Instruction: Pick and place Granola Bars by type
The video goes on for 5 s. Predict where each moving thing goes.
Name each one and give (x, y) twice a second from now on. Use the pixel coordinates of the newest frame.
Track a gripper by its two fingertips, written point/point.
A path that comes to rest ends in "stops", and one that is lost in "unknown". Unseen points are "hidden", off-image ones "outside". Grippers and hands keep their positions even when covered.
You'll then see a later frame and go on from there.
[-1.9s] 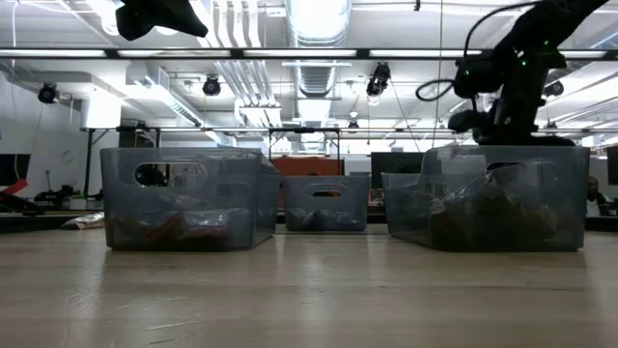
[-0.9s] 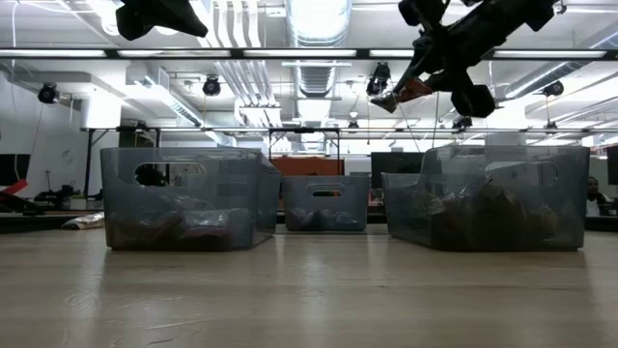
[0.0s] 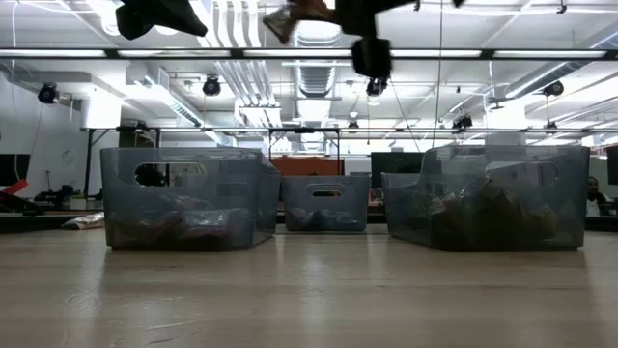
red-wrapped granola bar: (295, 15) (233, 38) (220, 119) (222, 130) (215, 163) (208, 196) (205, 209) stops
robot's left gripper: (205, 33)/(205, 33) (200, 27)/(200, 27) (199, 26)/(199, 26) (199, 26)/(199, 26) (199, 26)/(199, 26) (199, 26)/(199, 26) (199, 26)/(199, 26) (199, 26)/(199, 26) (198, 28)/(198, 28) (201, 19)/(203, 15) (202, 15)/(209, 1)
robot's right gripper: (292, 8)/(295, 19) (223, 34)/(228, 44) (205, 115)/(211, 123) (208, 128)/(214, 136) (212, 134)/(218, 141) (207, 129)/(229, 155) (206, 126)/(230, 154) (227, 107)/(232, 114) (278, 57)/(278, 57) (381, 22)/(381, 22) (414, 7)/(414, 7)

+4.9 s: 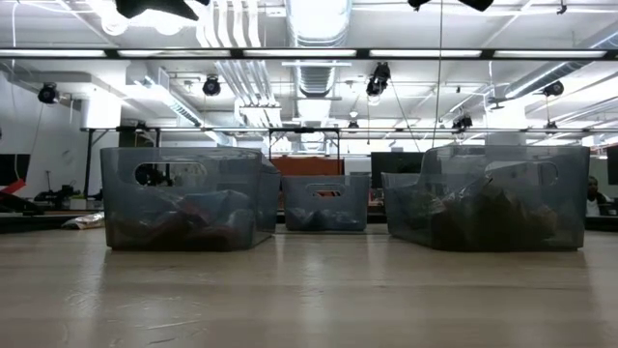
robot's left gripper: (199, 19)/(207, 5) (207, 38)/(214, 27) (201, 83)/(210, 76) (166, 127)/(180, 125) (134, 143)/(152, 142) (90, 173)/(109, 177) (91, 192)/(111, 196) (88, 205)/(107, 212) (84, 207)/(102, 215) (81, 218)/(100, 225) (87, 212)/(106, 219)
robot's right gripper: (409, 7)/(410, 7) (418, 17)/(418, 17) (422, 26)/(422, 26) (423, 28)/(423, 28) (425, 39)/(425, 39) stops

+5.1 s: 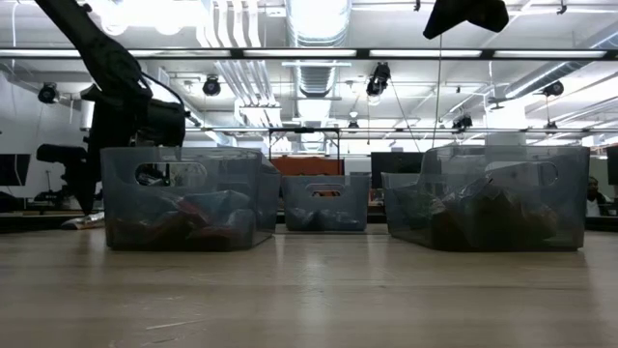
silver-wrapped granola bar: (88, 221) (87, 222) (87, 222) (87, 222) (88, 222) (91, 222) (92, 221) (92, 219) (89, 213) (101, 196) (134, 162)
robot's left gripper: (87, 211)/(106, 218) (80, 211)/(99, 219) (74, 222)/(94, 229) (78, 222)/(98, 228) (86, 220)/(107, 223) (82, 221)/(102, 224) (85, 222)/(102, 225) (83, 226)/(96, 228) (82, 221)/(93, 223) (88, 211)/(99, 212) (121, 175)/(131, 175)

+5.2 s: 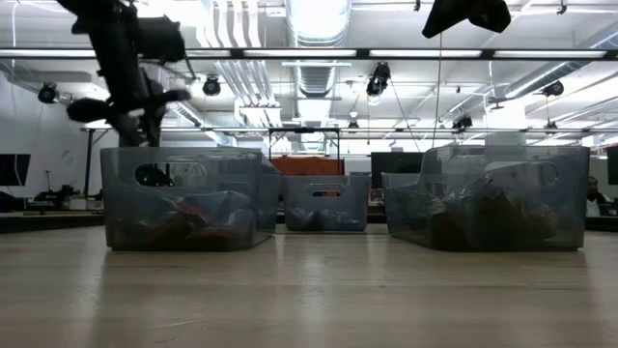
silver-wrapped granola bar: (147, 149) (211, 101) (274, 53) (346, 0) (381, 6) (393, 15) (422, 26) (451, 63) (470, 106) (455, 142) (447, 151)
robot's left gripper: (142, 156)/(151, 154) (209, 108)/(217, 102) (271, 62)/(278, 51) (334, 2)/outside outside (390, 9)/outside (430, 7)/outside (455, 59)/(464, 42) (472, 106)/(481, 91) (455, 140)/(466, 127) (445, 154)/(456, 141)
robot's right gripper: (425, 37)/(425, 37) (425, 36)/(425, 36) (445, 4)/(445, 4) outside outside outside stops

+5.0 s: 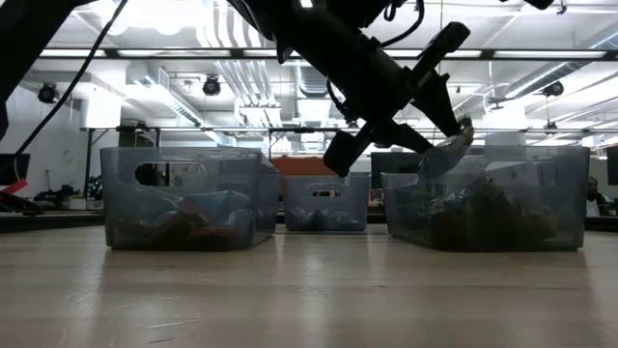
silver-wrapped granola bar: (447, 151) (447, 151) (447, 151) (455, 171) (463, 191) stops
robot's left gripper: (445, 154)/(456, 141) (444, 154)/(455, 142) (443, 155)/(454, 142) (442, 159)/(458, 140) (439, 164)/(464, 136) (447, 157)/(468, 132) (498, 46)/(499, 45) outside outside outside outside

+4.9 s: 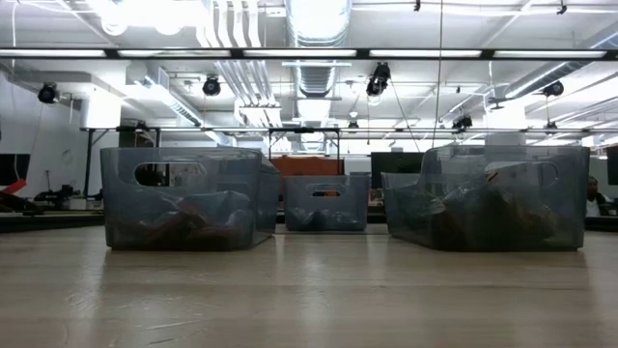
robot's left gripper: outside outside (243, 22)/(243, 22) (226, 38)/(226, 38) (207, 57)/(207, 57) (199, 53)/(199, 53) (197, 54)/(197, 54) (183, 52)/(183, 52) (166, 44)/(166, 44) (158, 43)/(158, 43) (159, 66)/(159, 66)
robot's right gripper: outside outside outside (416, 43)/(416, 44) (413, 58)/(413, 58) (424, 55)/(424, 55) (431, 44)/(431, 44) (451, 60)/(451, 60) (464, 62)/(464, 62) (474, 54)/(474, 54) (473, 54)/(473, 54)

